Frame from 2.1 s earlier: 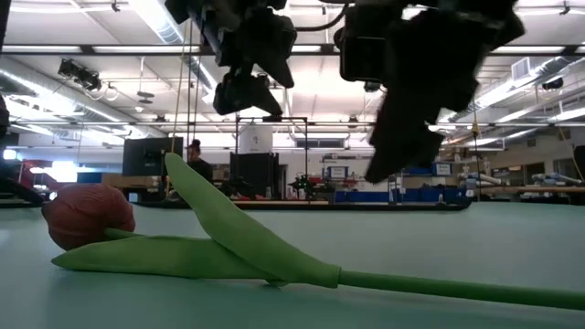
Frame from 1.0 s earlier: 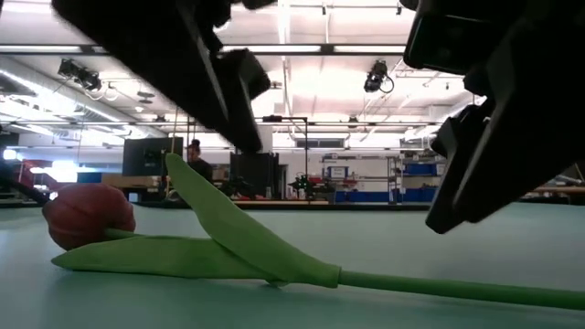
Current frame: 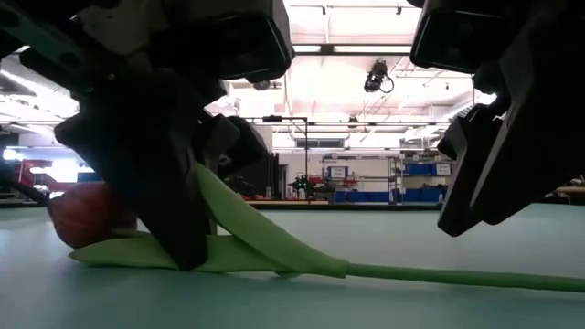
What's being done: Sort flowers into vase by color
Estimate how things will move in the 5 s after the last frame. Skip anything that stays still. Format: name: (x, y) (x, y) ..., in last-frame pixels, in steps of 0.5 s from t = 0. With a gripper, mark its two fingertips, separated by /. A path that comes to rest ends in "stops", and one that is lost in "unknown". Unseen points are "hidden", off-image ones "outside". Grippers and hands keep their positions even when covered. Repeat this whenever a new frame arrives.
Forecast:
red tulip with green stem: (291, 255) (315, 139) (331, 117) (338, 116) (344, 115) (350, 100) (356, 88) (348, 82) (347, 87) (350, 97) (348, 84)
robot's left gripper: (202, 272)/(198, 272) (266, 160)/(264, 158) (281, 126)/(281, 124) (288, 130)/(288, 128) (293, 128)/(293, 126) (325, 104)/(325, 102) (328, 99)/(327, 95) (330, 71)/(334, 55) (322, 73)/(326, 57) (321, 79)/(326, 58) (302, 35)/outside
robot's right gripper: (477, 223)/(445, 236) (400, 70)/(384, 111) (341, 110)/(337, 135) (349, 103)/(344, 117) (349, 103)/(346, 120) (374, 84)/(368, 108) (383, 102)/(382, 104) (338, 116)/(338, 116) (336, 109)/(336, 109) (339, 125)/(339, 125) (320, 112)/(320, 112)

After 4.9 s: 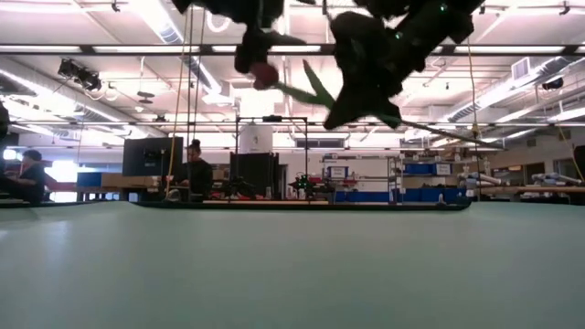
red tulip with green stem: (352, 106) (337, 14) (338, 5) (331, 3) (311, 9) (321, 7) (378, 6) (436, 5) hidden hidden hidden
robot's left gripper: (307, 45)/(316, 4) (306, 6)/outside outside outside outside outside outside outside outside outside outside
robot's right gripper: (327, 131)/(327, 131) (316, 21)/(316, 21) (305, 1)/(305, 1) outside/(305, 9) outside/(307, 15) (308, 13)/(308, 14) (348, 4)/(348, 4) outside outside outside outside

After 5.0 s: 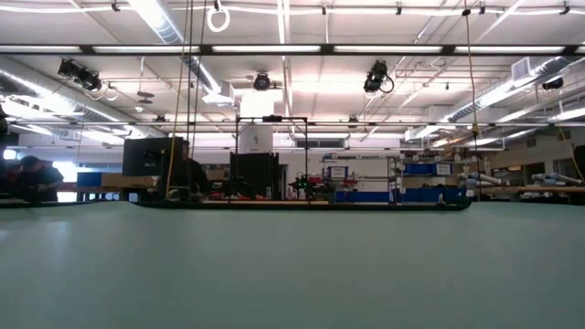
robot's left gripper: outside outside outside outside outside outside outside outside outside (224, 54)/(224, 54) (178, 27)/(178, 27)
robot's right gripper: outside outside outside outside outside outside outside outside (400, 11)/(400, 11) outside (469, 4)/(469, 4)

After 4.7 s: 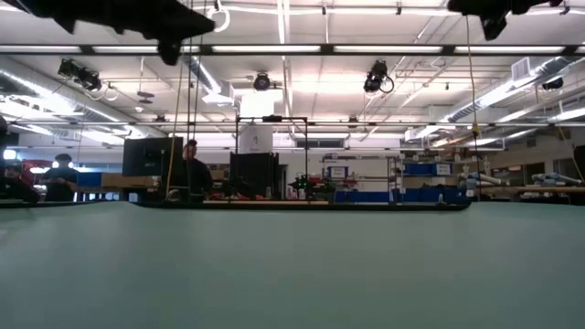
robot's left gripper: (220, 28)/(220, 28) (187, 47)/(187, 47) (180, 59)/(180, 59) (174, 75)/(174, 75) (173, 89)/(173, 89) (160, 96)/(160, 96) (153, 96)/(153, 96) (156, 91)/(156, 91) stops
robot's right gripper: (446, 7)/(445, 7) (466, 13)/(466, 13) (447, 54)/(447, 54) (453, 70)/(453, 70) (452, 85)/(452, 85) (454, 76)/(454, 76) (453, 86)/(453, 86) (456, 88)/(455, 91) stops

